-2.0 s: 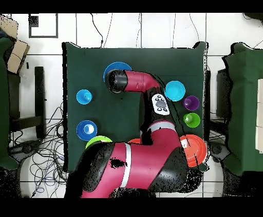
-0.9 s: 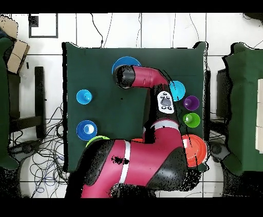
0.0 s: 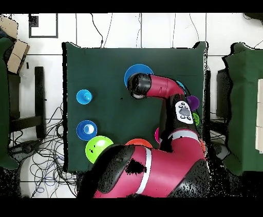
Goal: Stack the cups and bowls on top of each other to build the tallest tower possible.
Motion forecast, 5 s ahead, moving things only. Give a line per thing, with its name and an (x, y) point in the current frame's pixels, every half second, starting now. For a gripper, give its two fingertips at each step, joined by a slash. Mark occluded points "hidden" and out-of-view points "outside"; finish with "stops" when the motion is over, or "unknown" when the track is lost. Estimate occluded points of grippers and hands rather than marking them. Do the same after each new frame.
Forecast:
large blue bowl: (139, 79) (138, 85) stops
gripper: (135, 88)/(142, 89) (134, 94)/(141, 95) (133, 96)/(140, 97) (127, 92)/(135, 93) (121, 82)/(130, 82) (116, 89)/(124, 89) (114, 104)/(123, 104) (118, 122)/(127, 123) (116, 132)/(124, 133) (111, 134)/(120, 134) (117, 133)/(125, 133)

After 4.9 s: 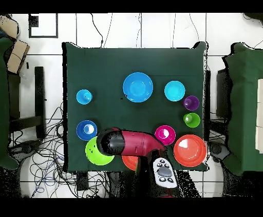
large green bowl: (100, 150) (100, 150) (100, 150) (100, 150) (100, 150) (99, 151) (97, 152) (97, 153) (95, 156) (94, 157) (95, 155)
gripper: (114, 133)/(122, 133) (120, 133)/(128, 133) (118, 136)/(126, 136) (116, 139)/(124, 139) (113, 140)/(121, 140) (105, 142)/(113, 141) (104, 148)/(112, 148) (104, 158)/(111, 157) (106, 158)/(110, 158) (108, 156)/(109, 156) (108, 154)/(108, 154)

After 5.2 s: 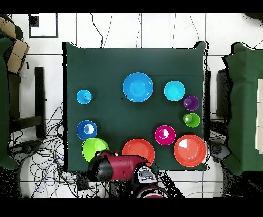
large green bowl: (96, 153) (97, 140) (96, 128) (95, 119) (101, 109) (109, 104) (114, 100) (118, 98) (124, 90) (131, 86) (135, 86)
gripper: (109, 153)/(109, 153) (111, 144)/(111, 144) (110, 131)/(110, 131) (110, 123)/(110, 123) (116, 115)/(116, 115) (124, 110)/(124, 110) (128, 108)/(128, 108) (132, 106)/(132, 106) (137, 98)/(137, 98) (144, 93)/(144, 93) (146, 94)/(146, 94)

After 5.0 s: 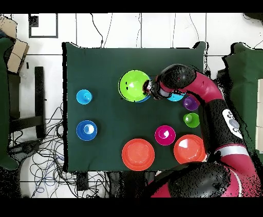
gripper: (146, 94)/(146, 94) (146, 93)/(146, 93) (141, 90)/(148, 93) (142, 89)/(149, 92) (143, 89)/(150, 92) (136, 92)/(144, 94) (121, 98)/(130, 99) (112, 108)/(120, 108) (110, 116)/(119, 116) (102, 116)/(110, 116) (119, 122)/(127, 123)

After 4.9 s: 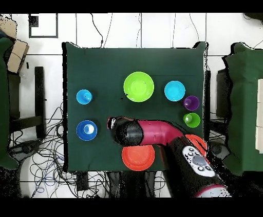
gripper: (114, 121)/(123, 121) (130, 127)/(138, 129) (128, 134)/(135, 135) (133, 134)/(140, 136) (138, 132)/(145, 134) (141, 124)/(150, 125) (145, 110)/(154, 110) (154, 111)/(162, 111) (165, 120)/(174, 120) (161, 129)/(170, 128) (151, 131)/(159, 129)

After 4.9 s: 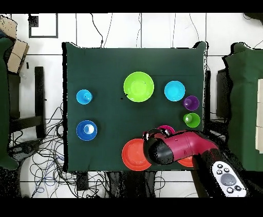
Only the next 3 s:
gripper: (151, 131)/(159, 129) (149, 133)/(156, 132) (154, 138)/(162, 137) (155, 139)/(163, 139) (149, 141)/(157, 140) stops

